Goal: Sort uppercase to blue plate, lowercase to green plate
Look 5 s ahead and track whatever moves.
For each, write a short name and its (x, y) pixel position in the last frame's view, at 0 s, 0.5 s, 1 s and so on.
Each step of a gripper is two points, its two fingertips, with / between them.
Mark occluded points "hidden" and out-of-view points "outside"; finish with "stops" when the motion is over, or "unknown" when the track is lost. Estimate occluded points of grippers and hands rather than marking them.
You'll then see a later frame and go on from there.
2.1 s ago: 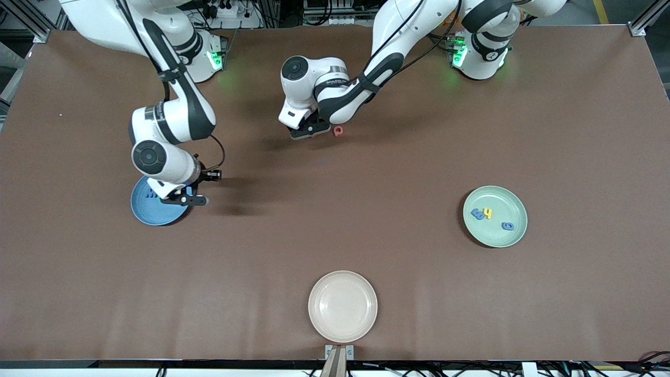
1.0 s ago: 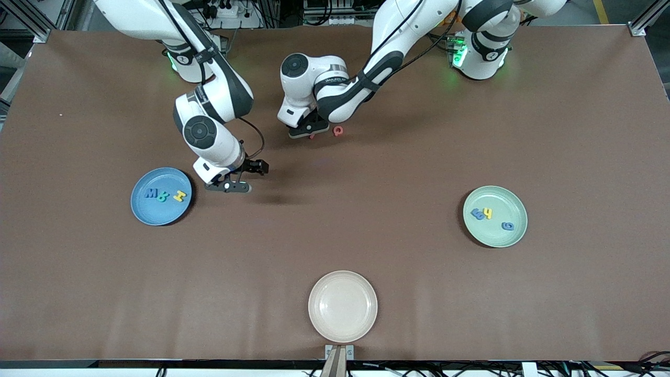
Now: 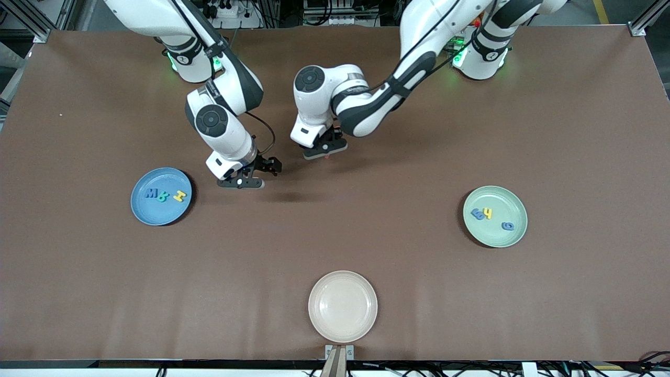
red lowercase letter m: (327, 155) hidden hidden hidden hidden hidden hidden hidden (491, 224) stops
robot's left gripper: (318, 151)/(326, 149) (368, 187)/(377, 185) (437, 216)/(446, 215) (487, 222)/(496, 222) (485, 217)/(494, 217) (482, 214)/(497, 213) (481, 217)/(512, 216) (488, 215)/(523, 214) (499, 210)/(537, 207) (520, 195)/(561, 188) (527, 179)/(568, 172)
robot's right gripper: (247, 173)/(274, 174) (275, 158)/(302, 161) (298, 145)/(323, 152) (317, 134)/(340, 142) (325, 128)/(346, 136) (331, 128)/(349, 135) (332, 130)/(347, 135) (333, 131)/(345, 135) (334, 131)/(344, 134) (335, 131)/(344, 134) (332, 138)/(341, 141)

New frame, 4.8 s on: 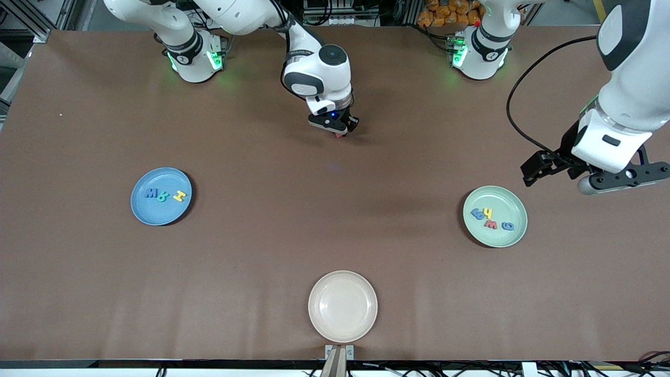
red uppercase letter Q: (339, 133) hidden hidden hidden hidden hidden hidden hidden (167, 182) stops
robot's left gripper: (527, 183)/(568, 176) (537, 177)/(579, 171) (544, 167)/(587, 161) (541, 157)/(583, 158) (544, 152)/(587, 153) (533, 149)/(577, 152) (539, 148)/(582, 149) (540, 148)/(583, 149) (542, 147)/(586, 148) stops
robot's right gripper: (335, 132)/(344, 135) (321, 151)/(331, 154) (294, 171)/(304, 173) (251, 194)/(261, 194) (198, 210)/(209, 206) (162, 202)/(173, 198) (164, 181)/(175, 178) (157, 180)/(173, 176) (142, 186)/(168, 180) (95, 171)/(132, 166) (46, 159)/(90, 156)

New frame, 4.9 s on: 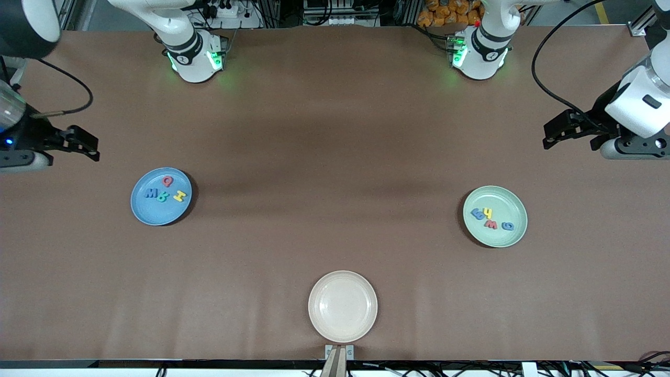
robot's right gripper: (53, 161)/(96, 158) (39, 147)/(84, 147) (36, 149)/(81, 149) (35, 151)/(80, 152) stops

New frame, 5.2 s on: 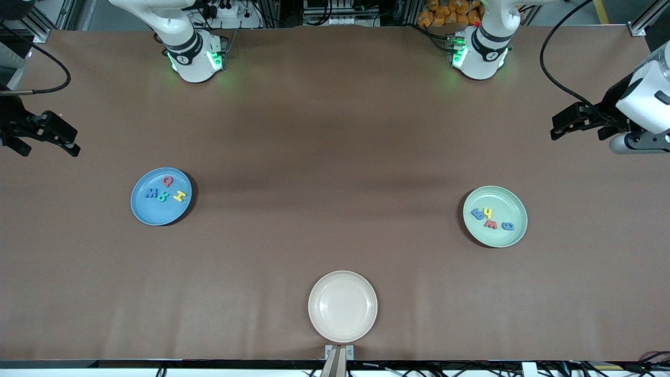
robot's left gripper: (554, 137)/(597, 136) (552, 135)/(596, 135) (549, 133)/(592, 133) (549, 132)/(592, 131) (563, 129)/(607, 129) (564, 129)/(608, 129) (556, 128)/(601, 128) (553, 126)/(596, 127) (546, 124)/(590, 126) (545, 124)/(589, 126) (551, 126)/(594, 126)
robot's right gripper: (32, 153)/(77, 153) (34, 167)/(79, 167) (49, 180)/(91, 180) (41, 178)/(83, 179) (41, 180)/(84, 182) (44, 178)/(86, 179) (43, 166)/(85, 166) (49, 141)/(91, 142) (52, 129)/(93, 130) (57, 127)/(98, 128) (57, 126)/(98, 126)

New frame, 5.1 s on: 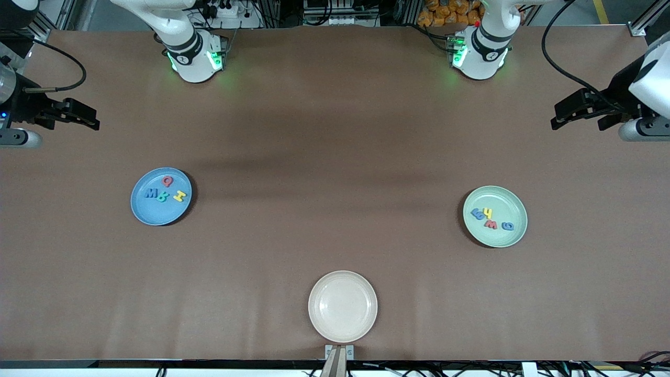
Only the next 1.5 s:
robot's left gripper: (554, 126)/(597, 126) (559, 130)/(601, 126) (568, 134)/(614, 128) (567, 142)/(612, 136)

